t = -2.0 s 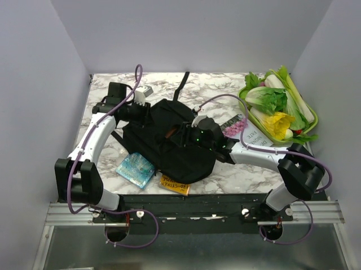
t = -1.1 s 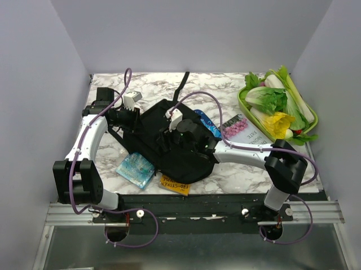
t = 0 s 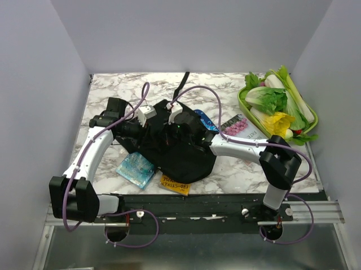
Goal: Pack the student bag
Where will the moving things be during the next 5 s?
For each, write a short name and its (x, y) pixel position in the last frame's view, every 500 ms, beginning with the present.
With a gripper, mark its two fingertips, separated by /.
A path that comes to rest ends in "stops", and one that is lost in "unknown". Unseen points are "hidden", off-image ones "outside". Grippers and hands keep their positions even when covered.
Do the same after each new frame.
robot's left gripper: (155, 142)/(157, 145) (154, 144)/(157, 148) (154, 135)/(158, 139) (156, 140)/(160, 145) (162, 144)/(162, 144) (160, 142)/(160, 142) (159, 144)/(159, 144) (159, 142)/(159, 142) (158, 143)/(158, 143) (158, 138)/(158, 138) (160, 130)/(160, 130)
robot's right gripper: (160, 133)/(160, 133) (160, 132)/(160, 132) (160, 132)/(160, 132) (161, 132)/(161, 132) (161, 133)/(161, 133) (167, 126)/(167, 126) (176, 119)/(176, 119) (189, 111)/(189, 111) (199, 115)/(211, 117) (199, 133)/(209, 133) (175, 153)/(183, 148)

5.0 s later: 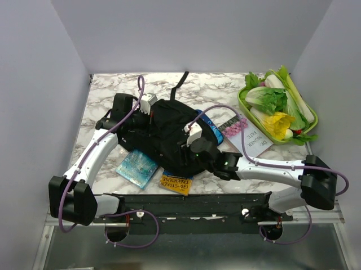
robot's left gripper: (160, 130)/(160, 130) (160, 131)/(160, 131) (160, 130)/(160, 130) (160, 130)/(160, 130) (159, 132)/(159, 132) (155, 133)/(158, 136) (152, 133)/(154, 134) (151, 130)/(153, 131) stops
robot's right gripper: (175, 153)/(183, 148) (164, 158)/(172, 152) (158, 160)/(166, 150) (155, 155)/(157, 152) (162, 155)/(162, 155) (167, 156)/(167, 156) (150, 156)/(150, 156) (137, 161)/(143, 153) (149, 153)/(156, 145) (151, 158)/(157, 151) (152, 157)/(157, 153)

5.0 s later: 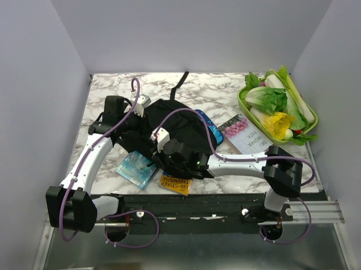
robot's left gripper: (151, 129)/(154, 130) (152, 129)/(154, 130) (155, 134)/(156, 136) (161, 155)/(163, 162) (161, 157)/(161, 162) (160, 157)/(160, 157) (155, 144)/(155, 152) (176, 165)/(177, 173) (180, 162)/(181, 170) (179, 162)/(180, 178) (178, 164)/(178, 176)
robot's right gripper: (153, 157)/(156, 153) (155, 155)/(155, 155) (163, 158)/(163, 158) (166, 159)/(166, 159) (171, 161)/(171, 161) (184, 163)/(184, 163) (190, 164)/(190, 164) (186, 165)/(186, 165) (184, 165)/(184, 165) stops

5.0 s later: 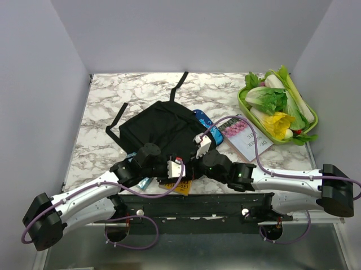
black backpack: (169, 140) (168, 141) (166, 143) (162, 144) (160, 146) (160, 146) (160, 146) (161, 147) (164, 149) stops
robot's left gripper: (178, 164)/(178, 177) (181, 167)/(181, 167) (180, 168)/(180, 168) (176, 172)/(176, 172) (176, 161)/(179, 175) (188, 155)/(196, 168) (194, 153)/(204, 165) (207, 172)/(207, 172) (201, 186)/(201, 186) (192, 193)/(192, 193) (186, 157)/(190, 174)
robot's right gripper: (182, 166)/(182, 166) (184, 162)/(184, 162) (198, 154)/(198, 154) (205, 138)/(205, 138) (207, 143)/(207, 143) (205, 146)/(205, 146) (205, 147)/(205, 147) (206, 148)/(206, 148) (211, 139)/(211, 139) (198, 129)/(198, 129) (196, 129)/(210, 129)

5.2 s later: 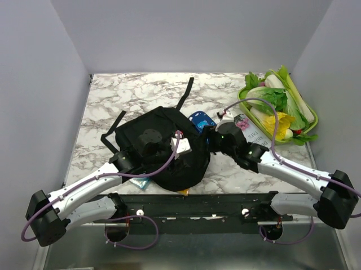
robot's left gripper: (185, 149)/(190, 166) (179, 163)/(182, 180) (185, 170)/(184, 189) (180, 171)/(180, 179) (178, 167)/(178, 167) (180, 152)/(186, 170) (183, 153)/(192, 170) (186, 161)/(194, 177) (192, 161)/(198, 177) (194, 163)/(200, 180) (194, 163)/(199, 180)
robot's right gripper: (195, 140)/(208, 140) (205, 165)/(209, 165) (207, 172)/(209, 172) (207, 173)/(207, 173) (203, 167)/(203, 167) (196, 163)/(196, 163) (186, 152)/(186, 152) (187, 152)/(187, 152) (198, 156)/(198, 156) (209, 169)/(209, 169) (205, 168)/(205, 168)

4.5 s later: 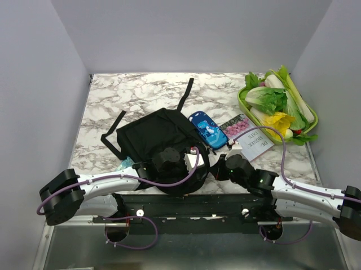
black backpack: (164, 150) (164, 150) (164, 150) (164, 150) (163, 148) (161, 145) (160, 139) (159, 143) (158, 147) stops
robot's left gripper: (194, 163)/(200, 180) (194, 163)/(199, 180) (189, 161)/(196, 180) (186, 159)/(196, 175) (190, 168)/(190, 168) (173, 114)/(173, 114) (155, 107)/(155, 107) (160, 120)/(160, 120) (162, 125)/(162, 125) stops
robot's right gripper: (209, 169)/(209, 169) (205, 168)/(205, 168) (197, 163)/(197, 163) (189, 163)/(189, 163) (191, 161)/(191, 161) (195, 163)/(195, 163) (191, 138)/(204, 137) (228, 157)/(239, 167) (240, 158)/(248, 171) (240, 145)/(246, 158) (244, 152)/(249, 163)

